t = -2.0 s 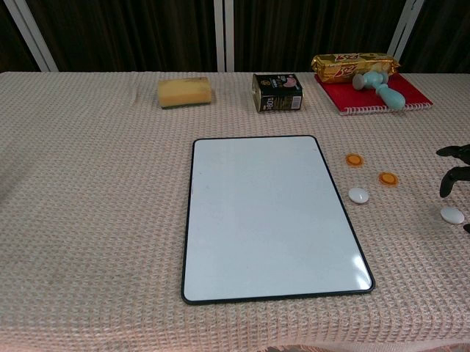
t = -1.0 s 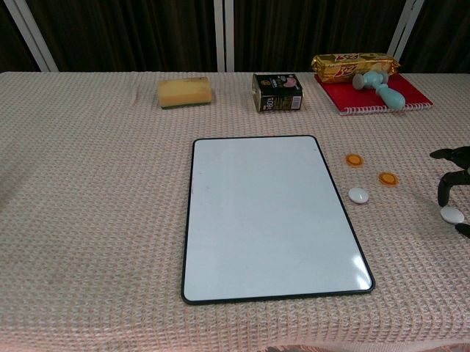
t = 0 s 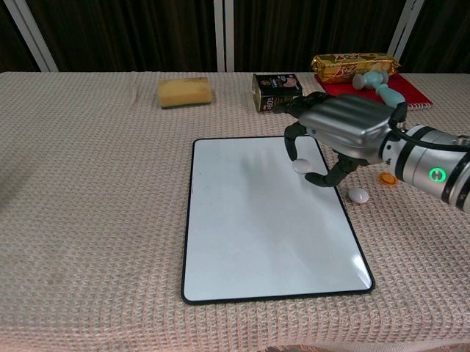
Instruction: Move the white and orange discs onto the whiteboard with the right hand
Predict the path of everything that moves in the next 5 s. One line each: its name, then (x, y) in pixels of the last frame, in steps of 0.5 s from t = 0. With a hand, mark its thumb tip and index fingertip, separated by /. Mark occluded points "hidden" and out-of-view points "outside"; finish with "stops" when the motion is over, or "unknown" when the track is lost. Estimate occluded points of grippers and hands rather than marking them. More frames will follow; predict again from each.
white disc: (302, 166) (266, 176) (259, 178) stops
white disc: (358, 195) (358, 195) (358, 195) (358, 195) (357, 192) (354, 185) (313, 173) (291, 175) (282, 176) (277, 177) (278, 177)
silver five-fingered robot hand: (308, 177)/(294, 158) (276, 185)/(249, 156) (336, 190)/(302, 152) (381, 205)/(354, 174) (371, 205)/(353, 181) (360, 196)/(346, 176) (318, 184)/(305, 166) (296, 185)/(283, 169) (286, 185)/(274, 171) (283, 186)/(266, 167) (305, 179)/(279, 148)

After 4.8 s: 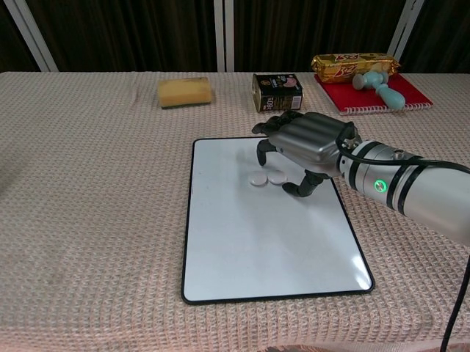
orange disc: hidden (389, 178) (389, 178) (390, 179) (382, 176) (306, 191) (264, 201) stops
silver five-fingered robot hand: (285, 187)/(262, 163) (336, 168)/(304, 127) (427, 194)/(402, 163) (403, 192)/(386, 171) (384, 188)/(372, 169) (310, 203)/(295, 184) (273, 213)/(244, 184) (316, 183)/(281, 139) (361, 165)/(339, 132) (366, 167)/(352, 146) (361, 169)/(349, 150)

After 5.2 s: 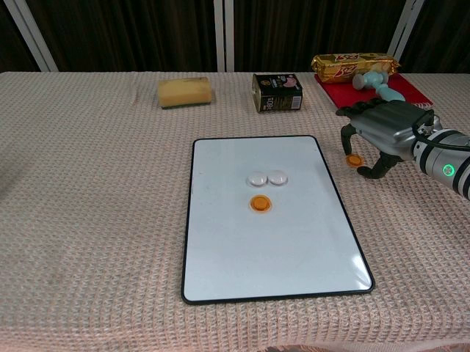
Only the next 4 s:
orange disc: (355, 160) (340, 153) (300, 197) (293, 200) (283, 200) (279, 200) stops
silver five-fingered robot hand: (360, 170)/(349, 153) (345, 163)/(333, 145) (309, 208)/(291, 189) (300, 210)/(284, 194) (292, 210)/(275, 194) (287, 209)/(269, 194) (288, 212)/(267, 192) (311, 188)/(278, 141) (343, 151)/(300, 67)

